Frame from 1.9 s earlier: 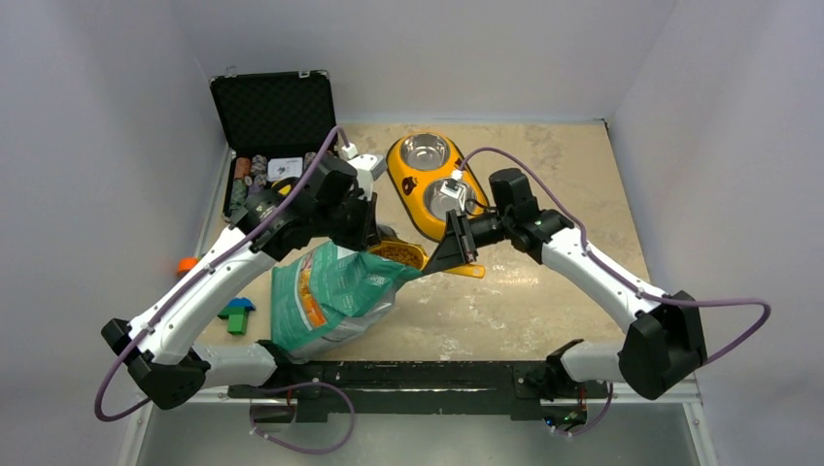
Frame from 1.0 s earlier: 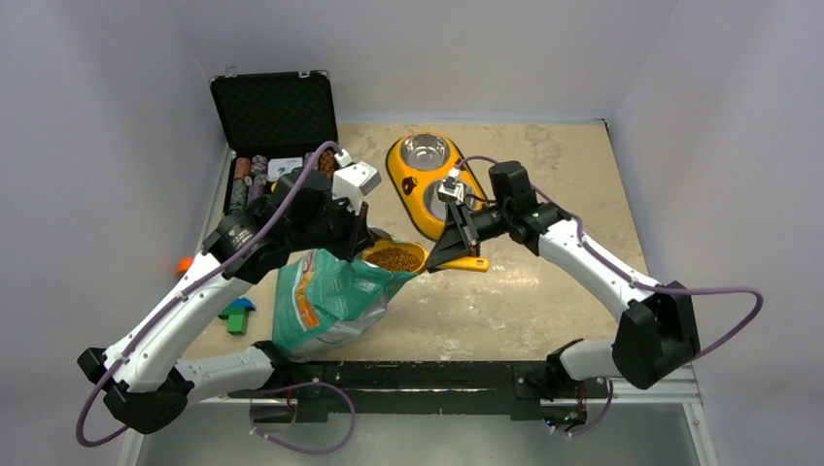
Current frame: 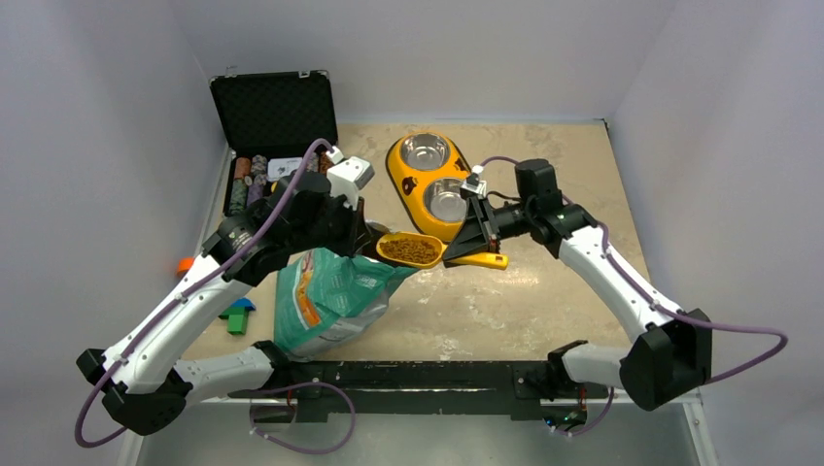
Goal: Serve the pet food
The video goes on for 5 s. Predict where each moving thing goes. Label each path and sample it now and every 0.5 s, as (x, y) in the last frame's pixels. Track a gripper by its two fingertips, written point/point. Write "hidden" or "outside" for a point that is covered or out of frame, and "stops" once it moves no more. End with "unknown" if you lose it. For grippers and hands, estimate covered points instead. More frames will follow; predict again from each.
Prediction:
yellow plastic scoop: (435, 254) (447, 250) (456, 240) (465, 225) (474, 210) (478, 206) (480, 201) (480, 197) (479, 203) (469, 241) (448, 263)
robot's left gripper: (371, 235)/(371, 235) (357, 226)/(357, 226) (342, 218)/(342, 218) (336, 219)/(336, 219) (336, 221)/(336, 221) (338, 222)/(338, 222) (337, 225)/(337, 225) (338, 225)/(338, 225) (361, 227)/(361, 227) (390, 234)/(390, 234) (399, 246)/(399, 246)
robot's right gripper: (444, 257)/(445, 262) (454, 262)/(455, 266) (469, 227)/(469, 231) (473, 189)/(474, 194) (470, 210)/(472, 216) (476, 207)/(480, 213) (467, 206)/(473, 211) (472, 204)/(479, 209) (479, 209)/(487, 210) (466, 259)/(472, 256) (450, 266)/(457, 263)

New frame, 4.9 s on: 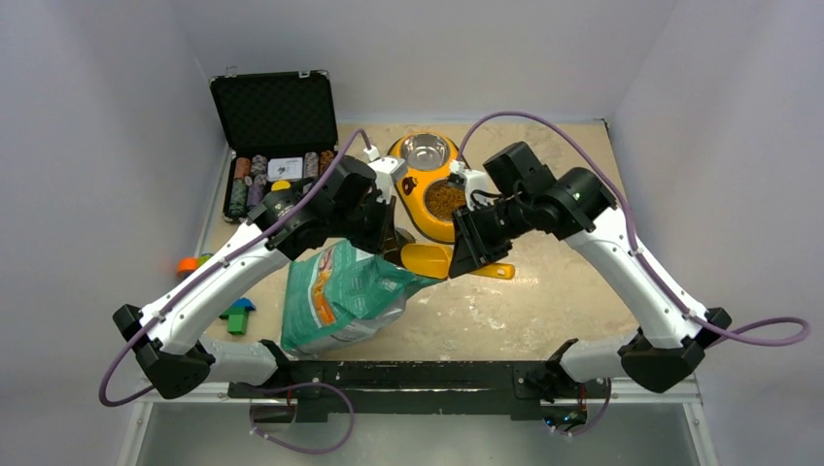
green dog food bag: (349, 293) (353, 293) (347, 294) (336, 296) (339, 294) (339, 292) (339, 292) (339, 291) (337, 290) (335, 289) (331, 285)
yellow plastic scoop: (451, 264) (428, 254) (414, 258) (400, 260) (412, 260) (426, 256) (422, 259) (417, 256) (424, 256) (433, 255) (447, 238)
robot's left gripper: (398, 245)/(398, 245) (400, 241)/(400, 241) (406, 243)/(406, 243) (395, 248)/(395, 248) (387, 236)/(387, 236) (377, 234)/(377, 234) (377, 235)/(377, 235) (370, 234)/(370, 234) (361, 229)/(361, 229) (357, 225)/(357, 225) (340, 214)/(340, 214)
robot's right gripper: (452, 272)/(458, 269) (431, 263)/(439, 261) (420, 275)/(428, 275) (381, 281)/(386, 283) (418, 269)/(419, 270) (435, 262)/(435, 264) (430, 267)/(431, 271) (425, 261)/(425, 266) (429, 260)/(429, 264) (443, 261)/(442, 265) (454, 255)/(454, 259)

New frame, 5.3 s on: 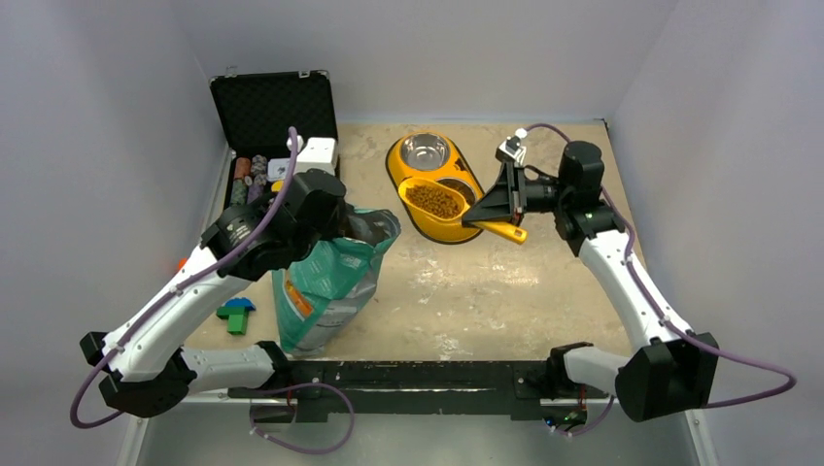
yellow plastic scoop: (456, 210) (456, 157) (454, 157) (452, 157) (444, 152) (440, 151) (439, 152) (440, 150) (461, 152) (531, 209) (545, 247)
robot's left gripper: (329, 211)/(329, 211) (302, 215)/(302, 215) (294, 217)/(294, 217) (292, 217)/(292, 217) (288, 219)/(288, 219) (290, 219)/(290, 219) (292, 220)/(292, 220) (298, 222)/(298, 222) (302, 223)/(302, 223) (311, 223)/(311, 223) (320, 223)/(320, 223)
robot's right gripper: (463, 217)/(463, 222) (455, 158)/(455, 164) (450, 164)/(451, 170) (448, 156)/(451, 163) (439, 150)/(442, 157) (433, 153)/(437, 160) (433, 149)/(436, 156) (435, 149)/(438, 156) (455, 152)/(459, 156) (534, 213)/(542, 215) (549, 249)/(557, 249)

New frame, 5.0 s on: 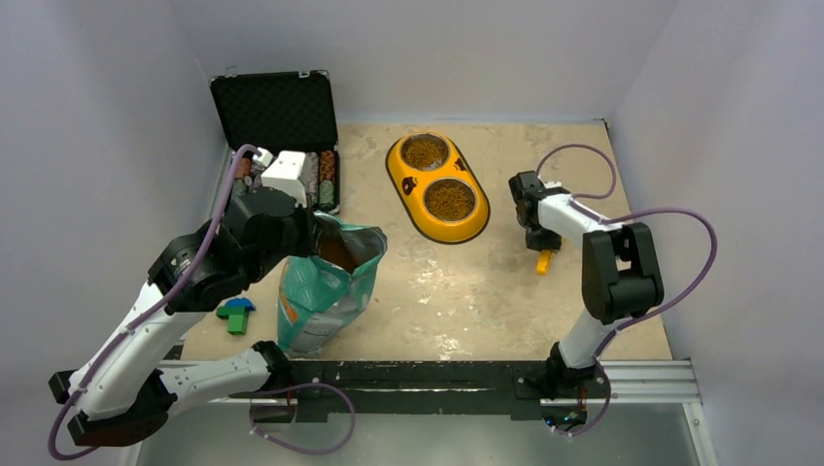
green dog food bag: (327, 283) (330, 284) (332, 287) (337, 289) (371, 281) (398, 274) (397, 271) (398, 272) (398, 273) (394, 274) (393, 280)
yellow plastic scoop: (546, 250) (569, 275) (583, 291) (593, 297) stops
robot's left gripper: (320, 224)/(320, 224) (326, 225)/(326, 225) (339, 232)/(339, 232) (348, 237)/(348, 237) (372, 227)/(377, 230) (398, 211)/(426, 236) (364, 194)/(401, 214) (389, 220)/(420, 231) (409, 234)/(422, 244) (398, 239)/(398, 239) (393, 252)/(393, 252)
robot's right gripper: (547, 250)/(557, 251) (477, 208)/(511, 204) (367, 254)/(388, 223) (373, 252)/(384, 238) (410, 231)/(410, 231) (425, 217)/(425, 217) (416, 215)/(416, 215) (418, 215)/(418, 215) (416, 218)/(417, 218) (446, 196)/(468, 180) (430, 231)/(426, 205)

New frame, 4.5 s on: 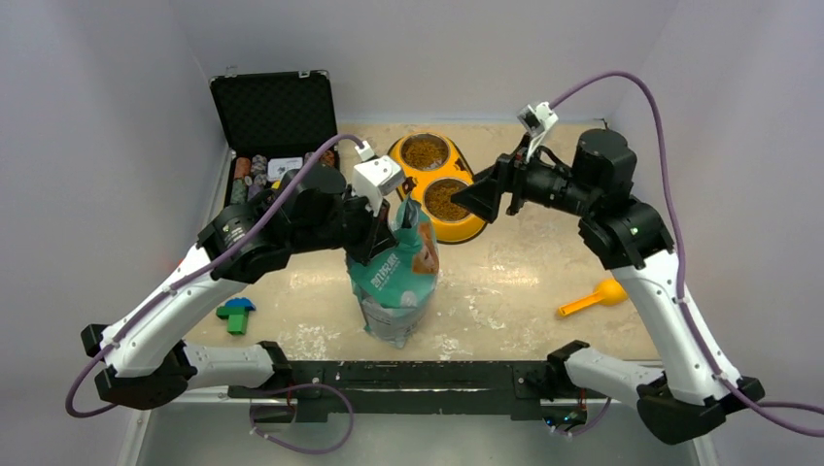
green dog food bag: (394, 274) (393, 281) (398, 286) (401, 285) (410, 277) stops
robot's left gripper: (398, 242)/(398, 242) (394, 253)/(394, 253) (397, 263)/(397, 263) (396, 258)/(396, 259) (357, 240)/(378, 263) (375, 258)/(375, 258) (366, 252)/(374, 265) (379, 259)/(385, 272) (374, 259)/(374, 259) (377, 258)/(377, 258) (380, 251)/(386, 261)
robot's right gripper: (448, 197)/(468, 179) (429, 233)/(423, 206) (416, 251)/(400, 224) (417, 244)/(417, 243) (436, 232)/(436, 232) (444, 242)/(446, 221) (439, 237)/(437, 222) (448, 243)/(448, 241) (449, 228)/(449, 228) (439, 255)/(438, 226) (424, 235)/(424, 228)

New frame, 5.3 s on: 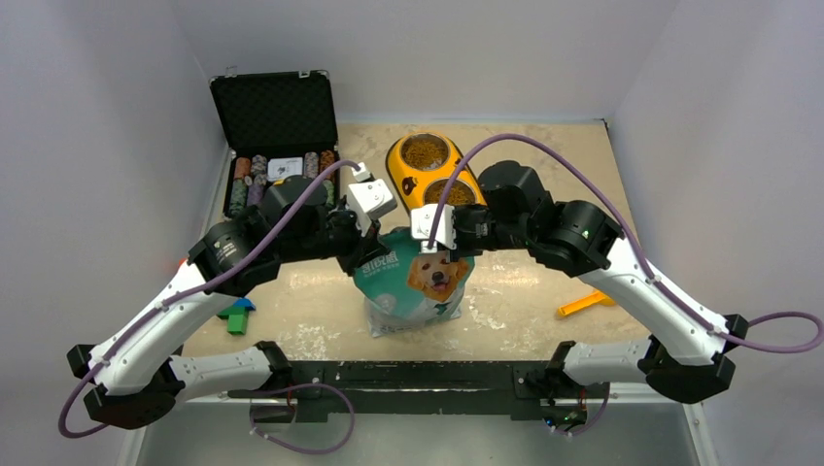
robot's left gripper: (390, 248)/(390, 249) (378, 249)/(386, 264) (384, 257)/(390, 267) (378, 258)/(387, 280) (396, 253)/(396, 253) (399, 257)/(399, 257) (394, 251)/(394, 251) (400, 255)/(400, 255) (384, 255)/(391, 264) (384, 258)/(384, 258) (379, 258)/(379, 258)
robot's right gripper: (431, 232)/(431, 232) (433, 233)/(433, 231) (438, 242)/(437, 232) (436, 238)/(436, 238) (446, 245)/(445, 235) (419, 247)/(419, 246) (414, 244)/(414, 244) (400, 255)/(400, 250) (398, 245)/(398, 244) (409, 249)/(409, 249) (427, 230)/(427, 229)

